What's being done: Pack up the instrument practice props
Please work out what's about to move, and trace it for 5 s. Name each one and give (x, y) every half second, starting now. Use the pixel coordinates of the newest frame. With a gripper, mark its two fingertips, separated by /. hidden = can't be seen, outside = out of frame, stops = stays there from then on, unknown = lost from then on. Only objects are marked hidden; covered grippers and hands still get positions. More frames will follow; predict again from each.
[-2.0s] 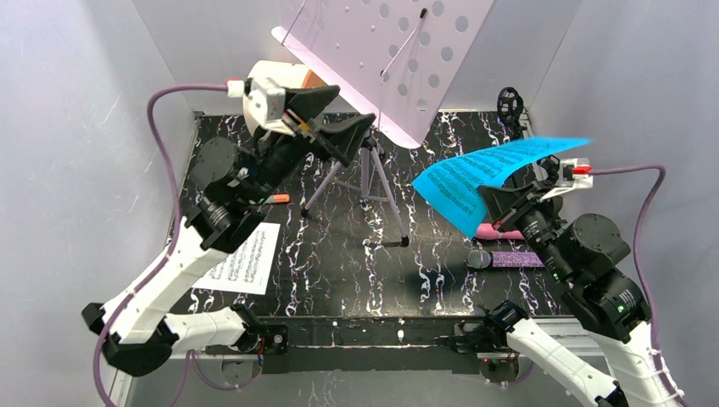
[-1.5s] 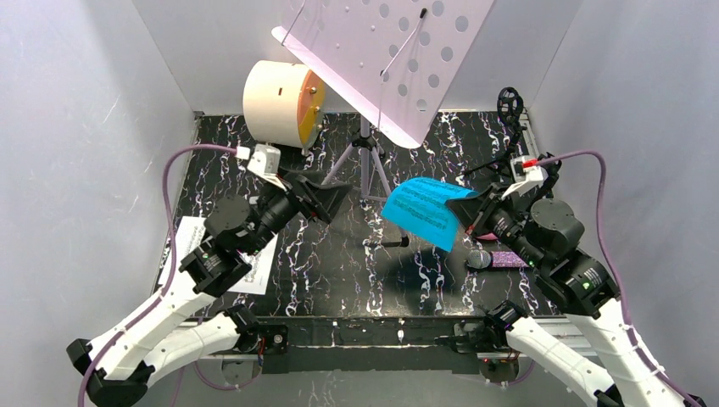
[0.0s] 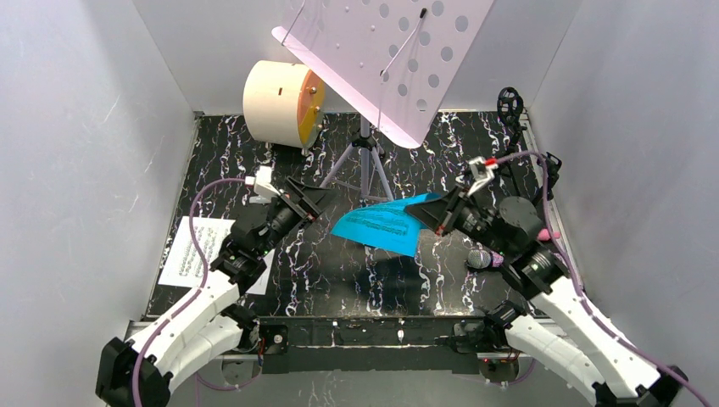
blue sheet music page: (385, 225) (375, 234) (374, 235) (372, 233) (372, 231) (374, 231) (371, 235) (328, 225) (309, 218) (264, 205) (229, 189)
robot's left gripper: (330, 202)/(339, 189) (332, 205)/(340, 192) (340, 220)/(347, 208) (346, 228)/(350, 215) (348, 219)/(347, 211) (345, 215)/(344, 211) (343, 217)/(343, 217) (325, 210)/(325, 210) (305, 202)/(305, 202) (275, 183)/(275, 183) (213, 172)/(213, 172)
robot's right gripper: (405, 207)/(405, 207) (400, 220)/(400, 220) (397, 220)/(397, 220) (396, 218)/(396, 218) (398, 221)/(398, 221) (406, 221)/(406, 221) (404, 225)/(407, 221) (406, 227)/(424, 215) (426, 222)/(451, 211) (433, 222)/(460, 212) (432, 224)/(458, 213)

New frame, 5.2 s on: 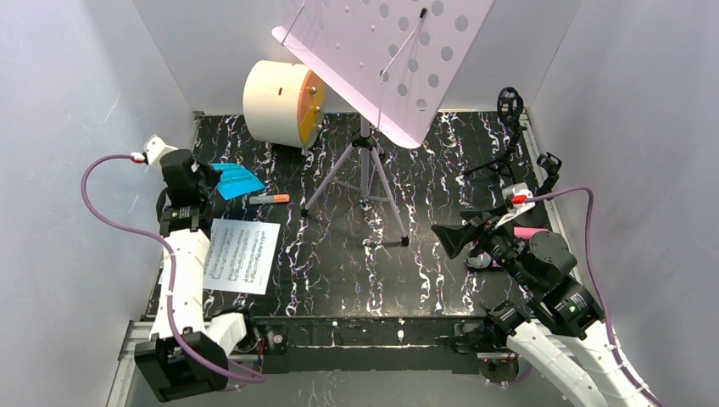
blue sheet music page: (217, 183) (235, 214) (234, 228) (223, 241) (220, 244) (221, 246) (220, 251) stops
robot's left gripper: (209, 165)/(209, 165) (237, 227)/(237, 227) (234, 252)/(234, 252) (225, 259)/(225, 259) (224, 268)/(224, 268) (226, 267)/(226, 262) (221, 286)/(223, 254) (224, 254)/(241, 225) (260, 196)/(280, 183) (304, 160)/(324, 163) (335, 166)/(351, 175)
robot's right gripper: (432, 224)/(458, 213) (430, 229)/(456, 215) (430, 231)/(455, 216) (432, 235)/(457, 217) (435, 236)/(460, 217) (435, 238)/(460, 218) (435, 238)/(459, 219) (426, 240)/(450, 221) (407, 245)/(428, 227) (389, 229)/(411, 215) (389, 233)/(412, 222)

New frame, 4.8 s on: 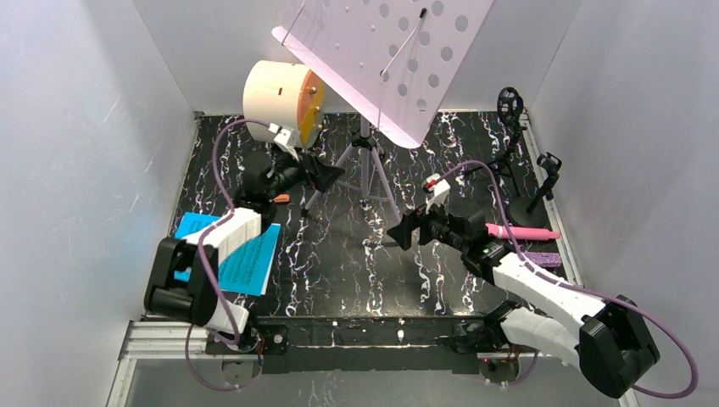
lilac tripod music stand: (377, 92) (377, 92) (371, 90) (366, 88) (362, 91) (358, 93) (355, 95) stops
robot's left gripper: (326, 161)/(344, 169) (341, 164)/(351, 174) (345, 175)/(347, 176) (354, 189)/(356, 191) (361, 197)/(364, 198) (368, 204)/(370, 205) (368, 204)/(370, 205) (375, 209)/(377, 209) (368, 205)/(380, 207) (342, 185)/(352, 183) (343, 173)/(350, 169)
robot's right gripper: (388, 230)/(410, 217) (393, 236)/(417, 228) (405, 225)/(426, 221) (404, 207)/(421, 202) (395, 194)/(408, 186) (389, 191)/(404, 181) (402, 188)/(422, 181) (416, 201)/(437, 196) (395, 182)/(416, 169) (358, 170)/(377, 152) (352, 152)/(364, 143)

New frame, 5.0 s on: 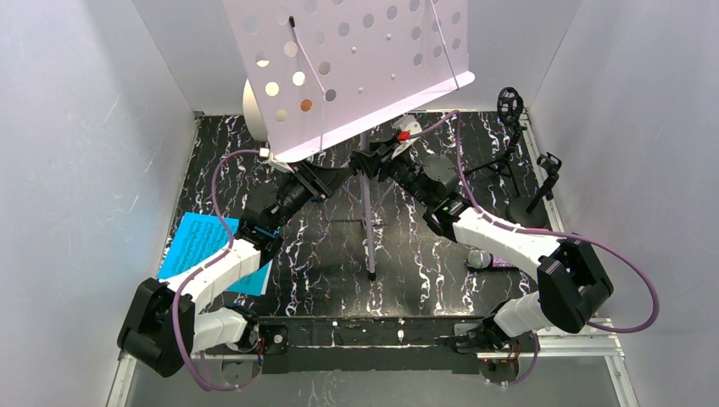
robot's left gripper: (344, 172)/(350, 169) (342, 168)/(355, 170) (321, 163)/(344, 187) (348, 168)/(356, 189) (355, 164)/(360, 177) (354, 163)/(358, 175) (356, 165)/(359, 173) (354, 164)/(358, 172) (353, 165)/(360, 172) (351, 176)/(357, 174) (341, 178)/(349, 175)

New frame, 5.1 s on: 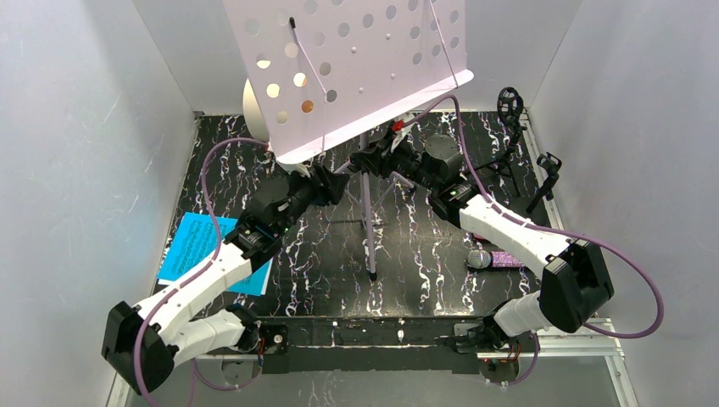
lilac tripod music stand: (356, 100) (356, 100) (356, 100) (354, 99) (350, 101) (346, 103) stops
robot's left gripper: (332, 173)/(348, 174) (341, 163)/(356, 183) (350, 162)/(356, 172) (356, 166)/(356, 167) (354, 167)/(355, 168) (349, 173)/(350, 172) (345, 174)/(345, 171) (322, 174)/(340, 178) (329, 167)/(344, 187) (344, 170)/(350, 183) (344, 169)/(347, 174)

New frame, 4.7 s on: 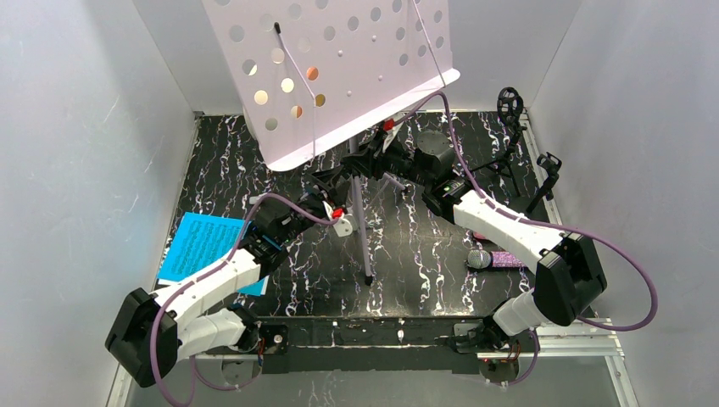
robot's left gripper: (345, 170)/(350, 181) (345, 171)/(346, 172) (345, 173)/(346, 173) (347, 173)/(347, 172) (326, 175)/(340, 174) (332, 170)/(346, 189) (347, 171)/(353, 184) (345, 172)/(346, 174) (343, 175)/(345, 175) (341, 182)/(344, 174) (319, 172)/(338, 178)

